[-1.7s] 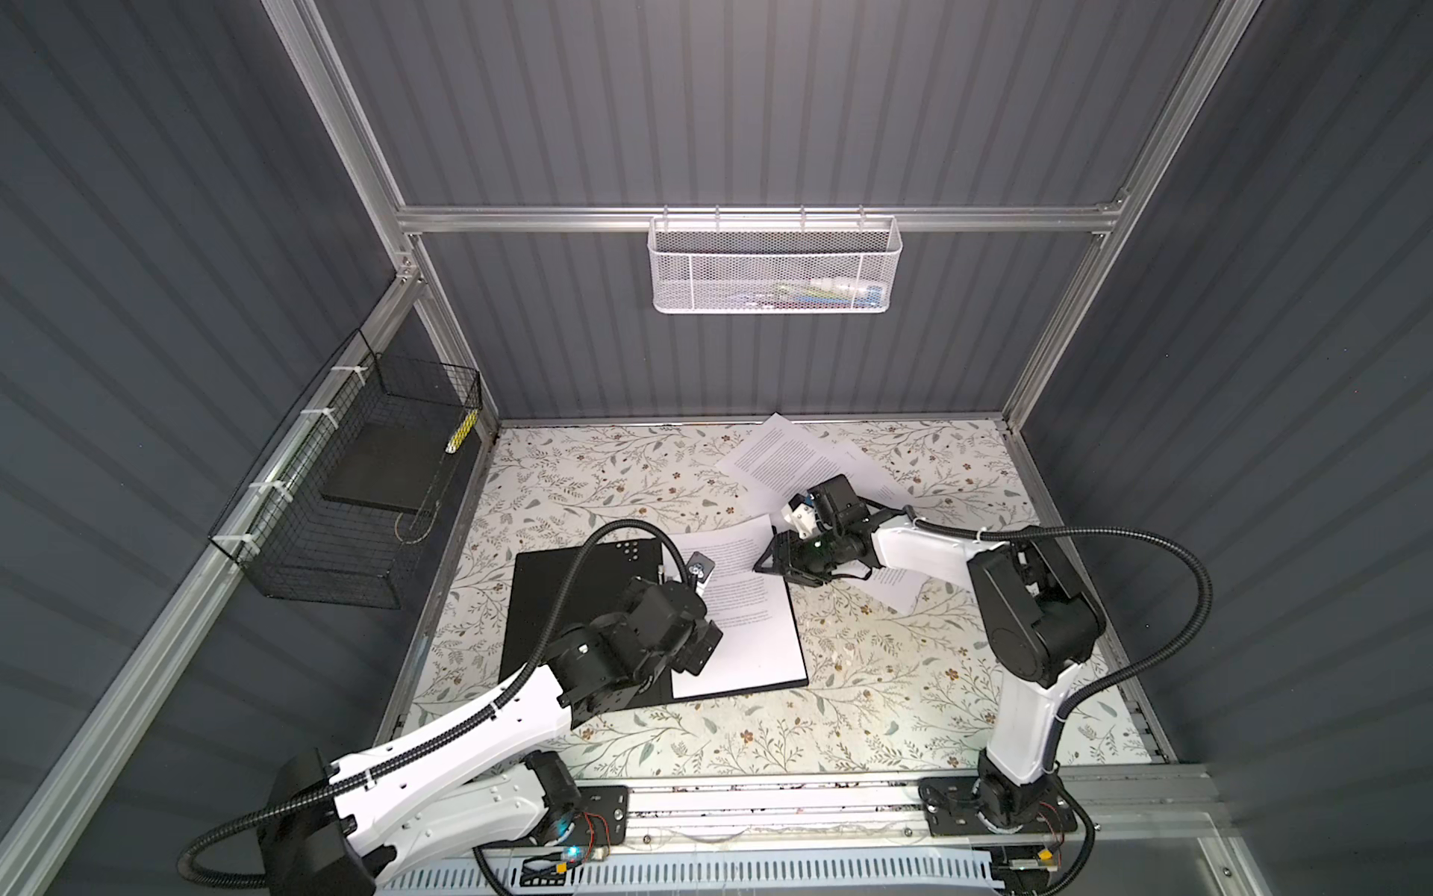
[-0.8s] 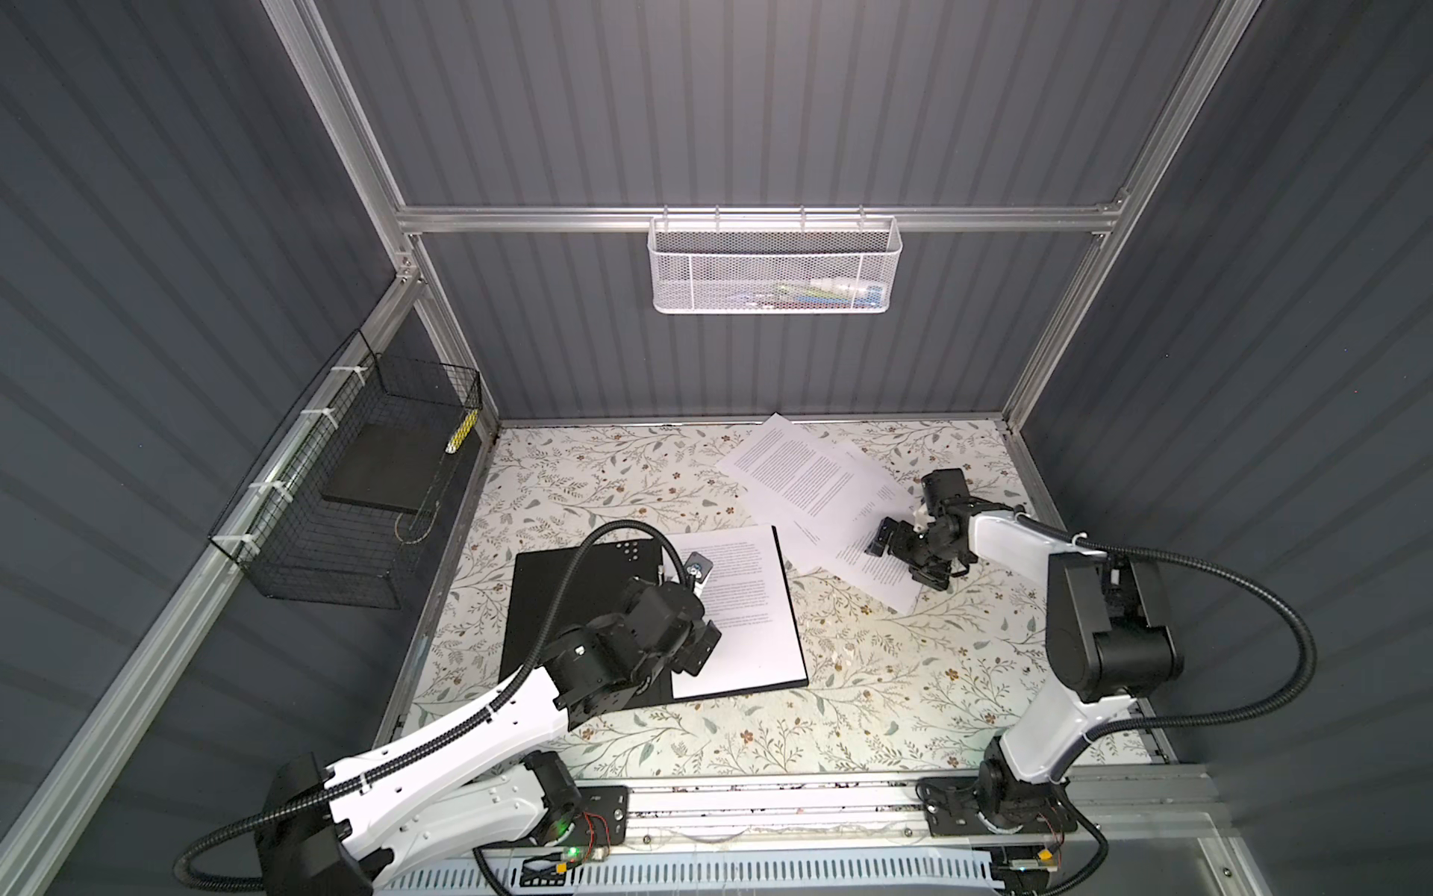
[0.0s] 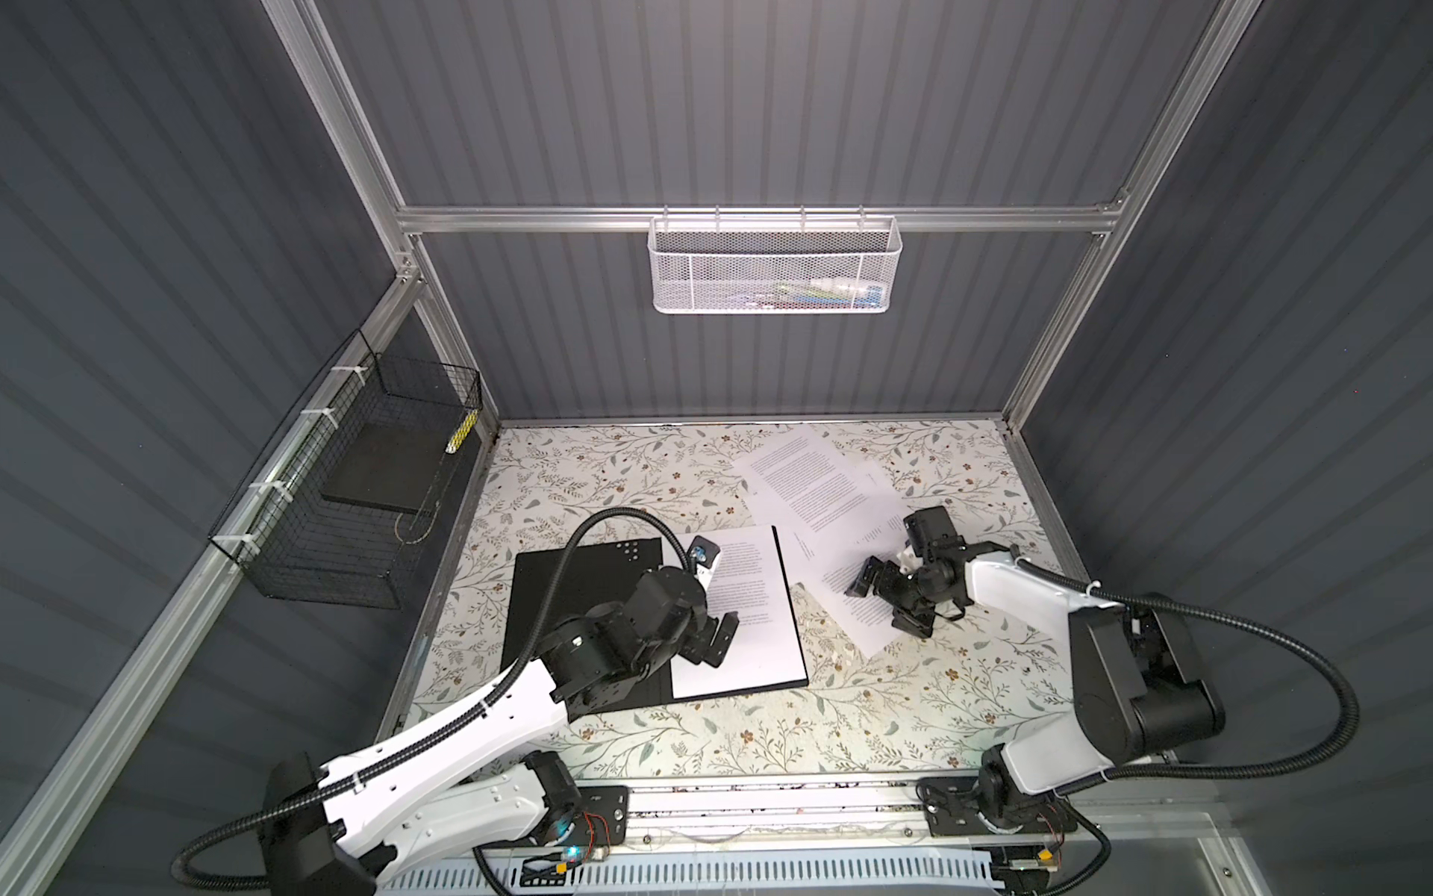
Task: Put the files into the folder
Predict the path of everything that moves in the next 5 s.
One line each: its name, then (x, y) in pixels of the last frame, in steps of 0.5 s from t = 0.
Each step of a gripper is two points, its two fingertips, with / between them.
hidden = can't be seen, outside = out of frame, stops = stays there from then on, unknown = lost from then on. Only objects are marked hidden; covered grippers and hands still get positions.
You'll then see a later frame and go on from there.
robot's left gripper: (679, 584)/(735, 616) (786, 599)/(835, 621) (852, 605)/(899, 623) (843, 612)/(890, 630) (813, 609)/(861, 629) stops
robot's right gripper: (849, 593)/(892, 623) (887, 571)/(929, 606) (917, 565)/(956, 602) (917, 564)/(956, 600) (905, 575)/(942, 613) (878, 581)/(915, 616) (859, 565)/(888, 600) (854, 549)/(884, 578) (865, 566)/(885, 585) (882, 578)/(892, 587) (887, 579)/(888, 580)

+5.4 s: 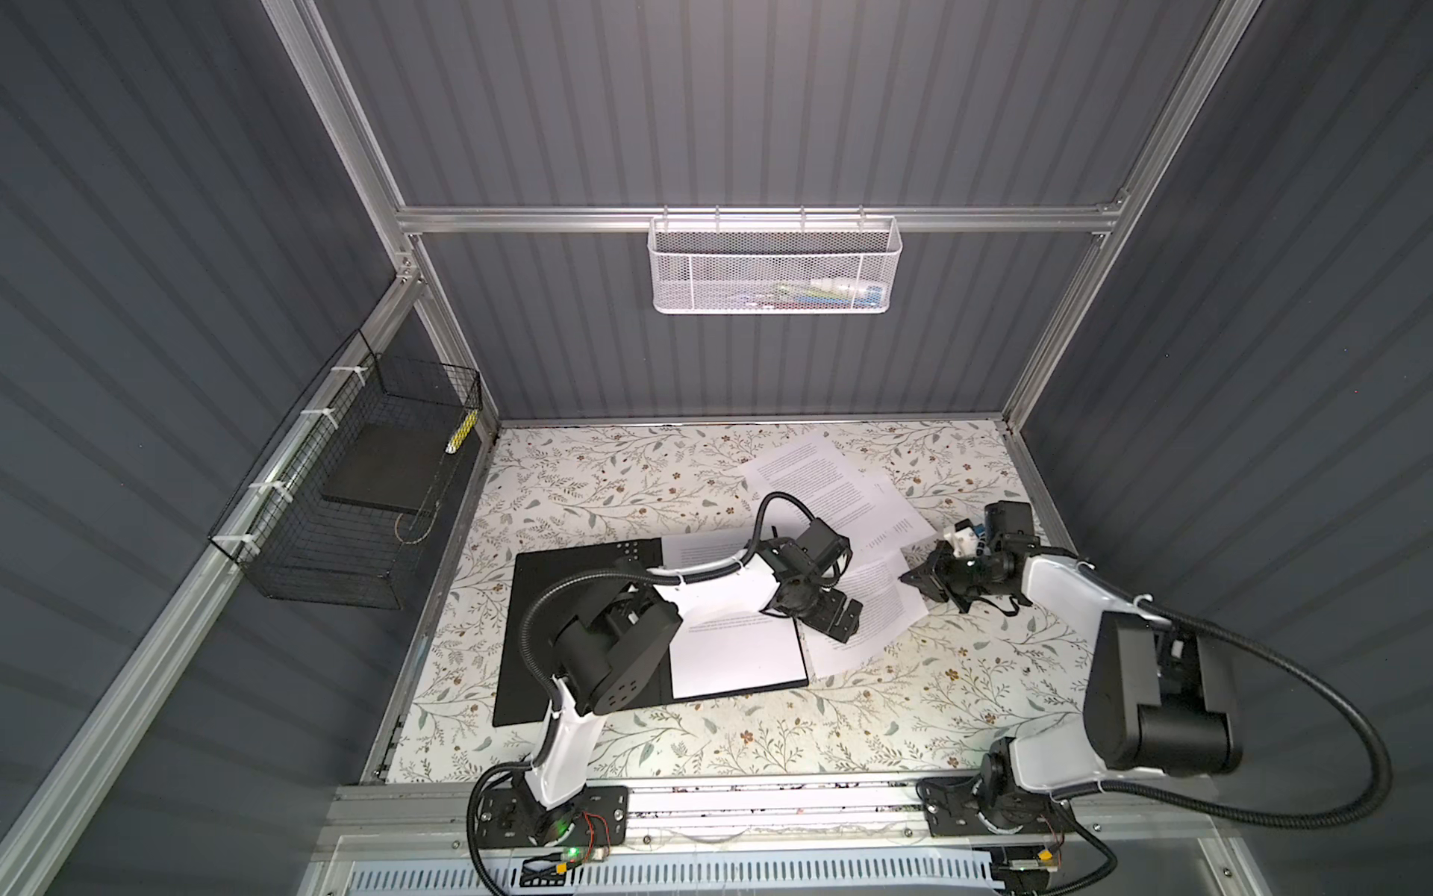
printed white paper sheet: (858, 594) (895, 587) (919, 579) (916, 567) (833, 554) (786, 569) (752, 592) (741, 601) (734, 607) stops
robot's left gripper: (809, 605)/(856, 627) (821, 550)/(875, 567) (782, 515)/(845, 503) (749, 528)/(811, 510) (695, 546)/(758, 534) (642, 570)/(708, 564) (623, 569)/(690, 574) (614, 592)/(678, 609) (617, 601)/(679, 620) (628, 603)/(687, 623) (629, 603)/(688, 623)
robot's right gripper: (902, 579)/(903, 580) (925, 573)/(926, 574) (969, 542)/(970, 543) (936, 529)/(937, 530) (836, 496)/(837, 497) (798, 504)/(799, 505) (806, 582)/(807, 583) (790, 590)/(791, 590) (781, 596)/(782, 597) stops

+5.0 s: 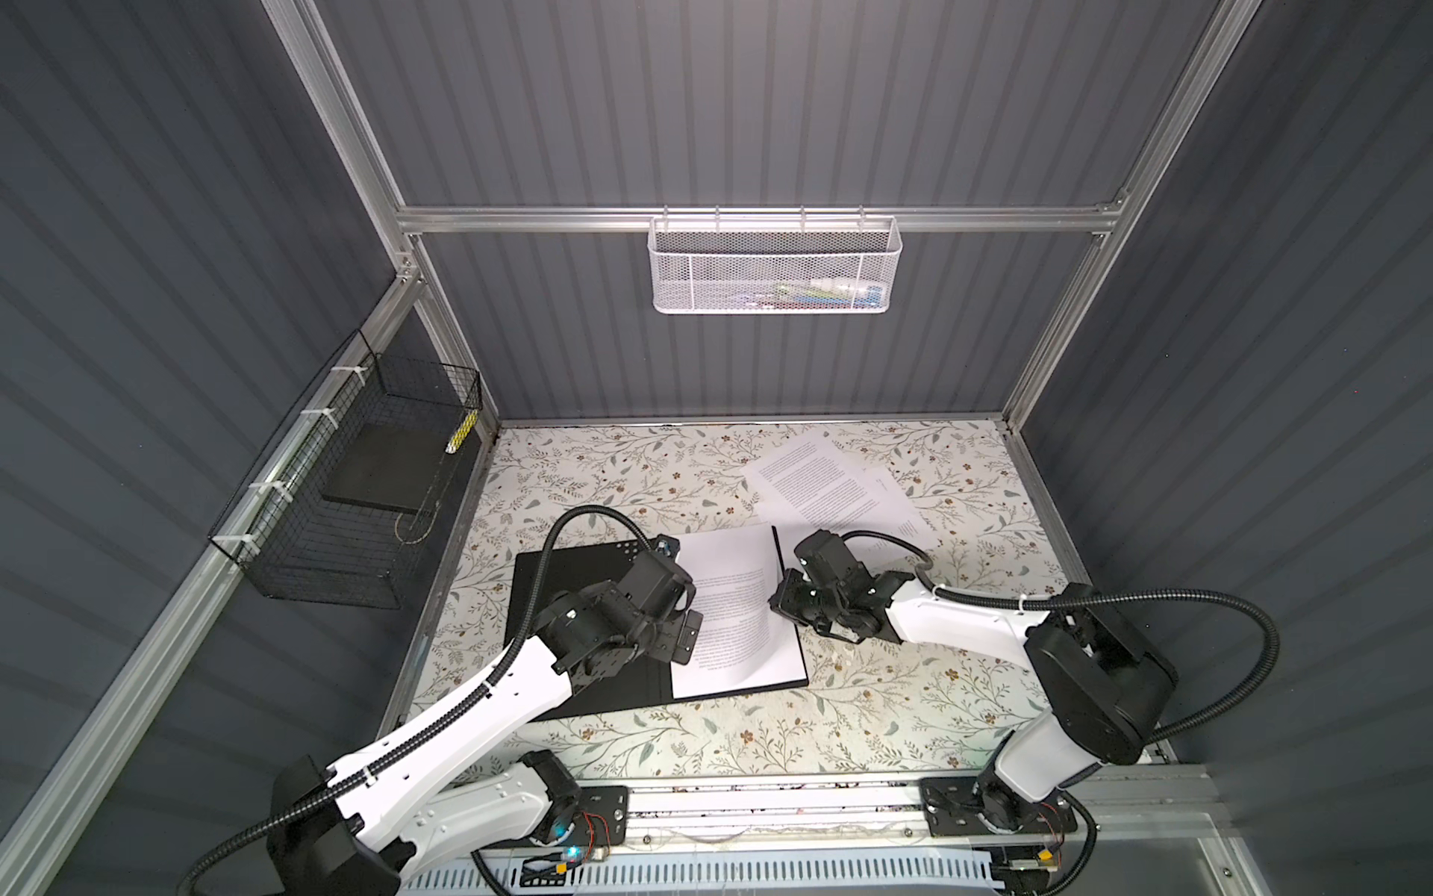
printed white paper sheet: (820, 495) (820, 495) (820, 495) (820, 495) (820, 495) (820, 495) (820, 495) (824, 498) (842, 509) (852, 510) (854, 511)
printed white paper sheet: (851, 529) (851, 529) (851, 529) (851, 529) (851, 529) (851, 529) (851, 529) (854, 532) (866, 544) stops
robot's left gripper: (629, 603)/(688, 623) (629, 603)/(688, 624) (629, 603)/(689, 623) (629, 603)/(689, 623) (629, 602)/(689, 622) (645, 603)/(703, 621) (683, 591)/(740, 605) (701, 585)/(757, 598) (728, 578)/(782, 592) (814, 563)/(845, 574) (827, 571)/(845, 577)
robot's right gripper: (771, 600)/(772, 601) (770, 601)/(771, 602) (760, 599)/(776, 607) (746, 595)/(779, 611) (763, 597)/(816, 610) (870, 529)/(918, 552) (867, 521)/(909, 547) (862, 522)/(903, 550) (923, 555)/(963, 593) stops

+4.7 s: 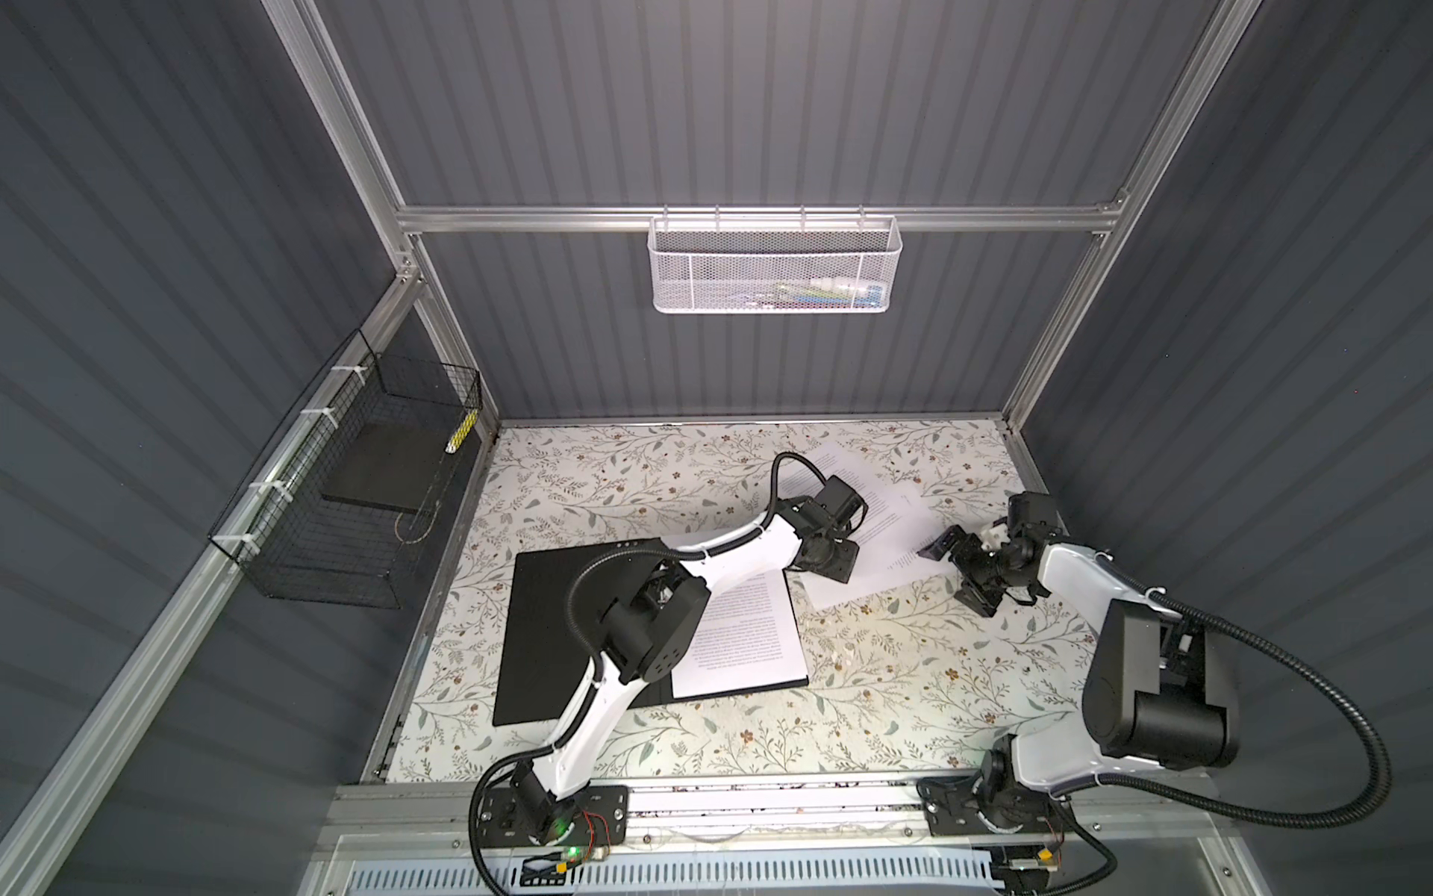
printed white paper sheet: (853, 508) (855, 513) (850, 537) (831, 535) stops
printed white paper sheet: (871, 544) (875, 549) (890, 599) (887, 609) (887, 609) (887, 609) (885, 608) (879, 600) (874, 592) (868, 582) (856, 582)
robot's left gripper: (825, 559)/(851, 568) (834, 578)/(846, 582) (880, 638)/(892, 643) (902, 656)/(914, 662) (891, 636)/(914, 646) (861, 622)/(885, 629) (851, 636)/(876, 644) (852, 635)/(877, 643) (857, 632)/(881, 639) (855, 631)/(878, 637) (842, 629)/(864, 635)
robot's right gripper: (921, 554)/(954, 594) (915, 545)/(948, 585) (881, 538)/(915, 574) (855, 525)/(885, 560) (920, 499)/(951, 536) (932, 533)/(970, 570) (922, 530)/(957, 566) (907, 556)/(936, 597) (898, 570)/(915, 617) (889, 568)/(905, 613) (881, 516)/(895, 552)

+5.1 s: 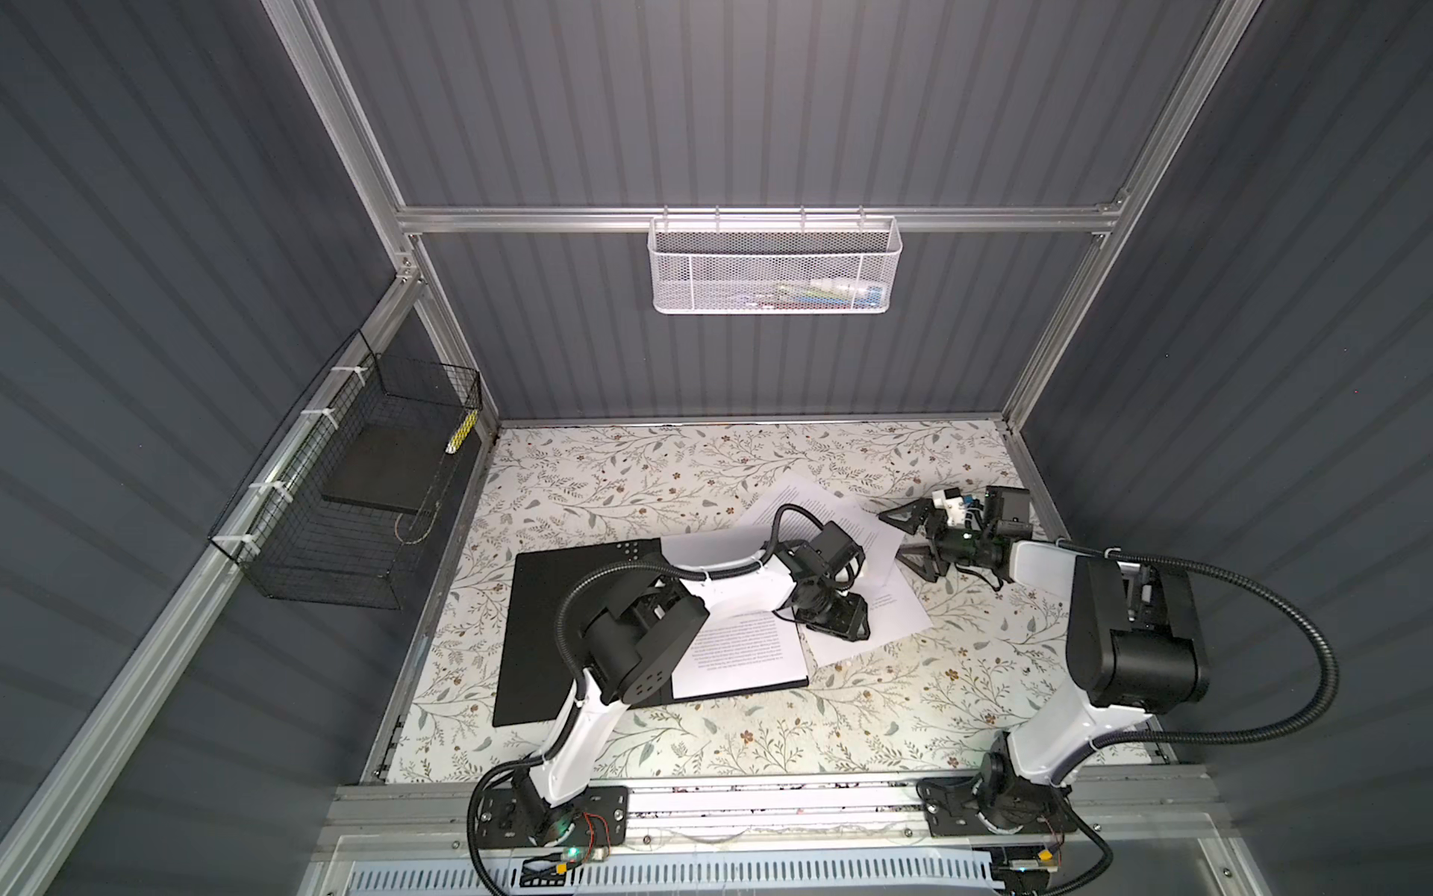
printed white paper sheet: (820, 538) (820, 542) (823, 542) (858, 520) (867, 492) (807, 449) (764, 479) (757, 552) (758, 588) (746, 591) (746, 591)
robot's left gripper: (842, 629)/(864, 635) (839, 627)/(862, 632) (840, 626)/(862, 632) (843, 581)/(883, 592) (737, 515)/(798, 536) (642, 579)/(703, 604) (617, 580)/(681, 601) (623, 582)/(685, 605) (628, 585)/(689, 608) (635, 592)/(694, 618) (690, 619)/(741, 638)
robot's right gripper: (880, 516)/(892, 552) (879, 540)/(892, 574) (883, 554)/(884, 558) (897, 527)/(898, 528) (895, 478)/(895, 479) (811, 419)/(812, 420) (788, 442)/(789, 443) (821, 588)/(822, 589) (804, 607)/(809, 612) (780, 609)/(813, 644) (798, 563)/(843, 582)

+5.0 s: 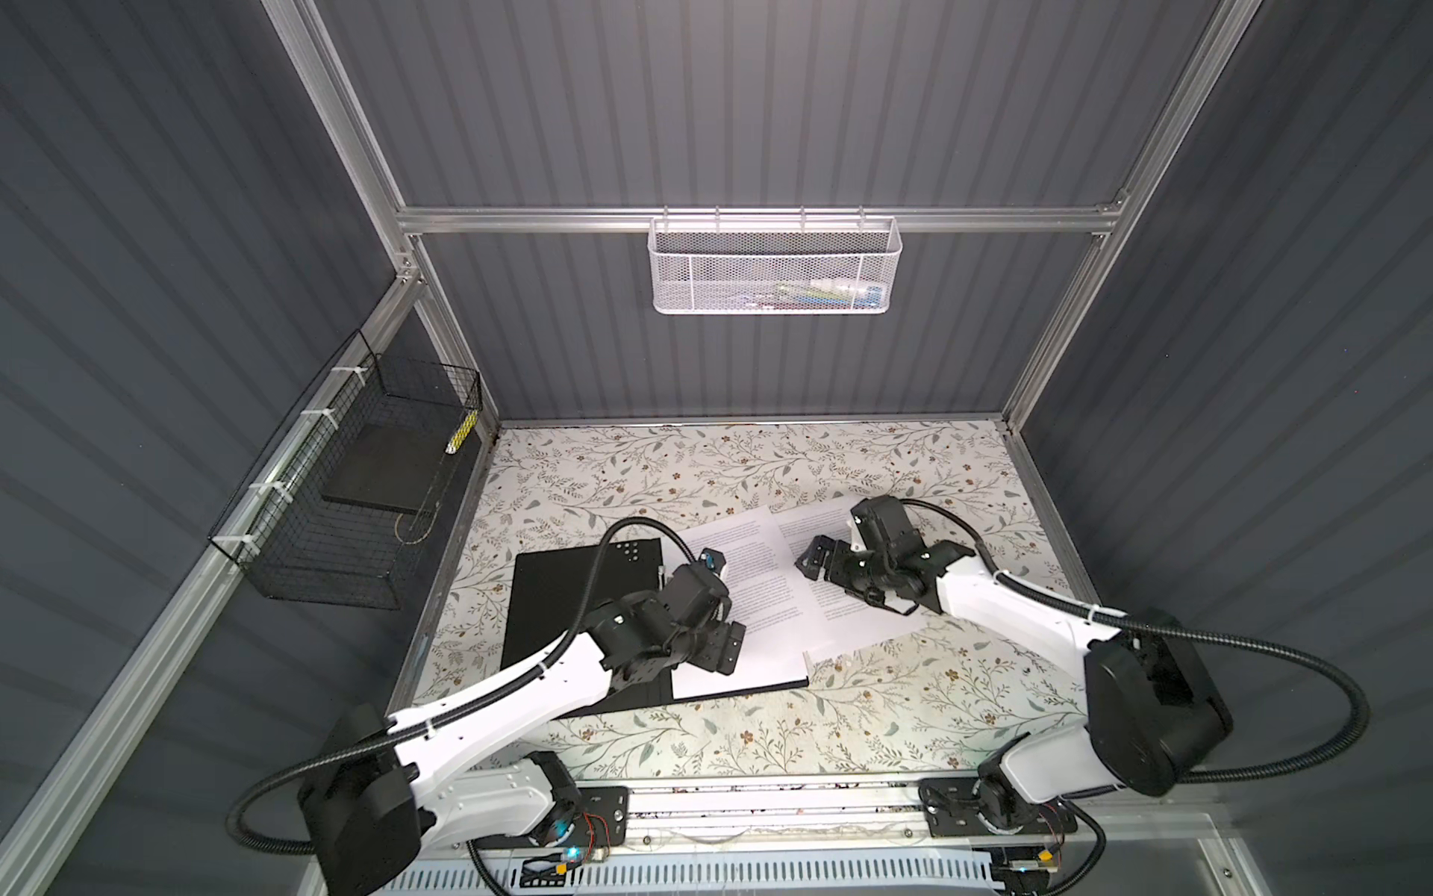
robot's left gripper: (690, 619)/(741, 638) (728, 627)/(760, 635) (734, 628)/(754, 633) stops
robot's right gripper: (798, 563)/(843, 582) (776, 557)/(813, 567) (775, 547)/(809, 557) (771, 551)/(805, 561) (765, 550)/(799, 560) (762, 548)/(790, 563) (773, 558)/(795, 578) (777, 567)/(796, 590) (785, 589)/(804, 615) (769, 541)/(784, 565) (776, 546)/(785, 554)

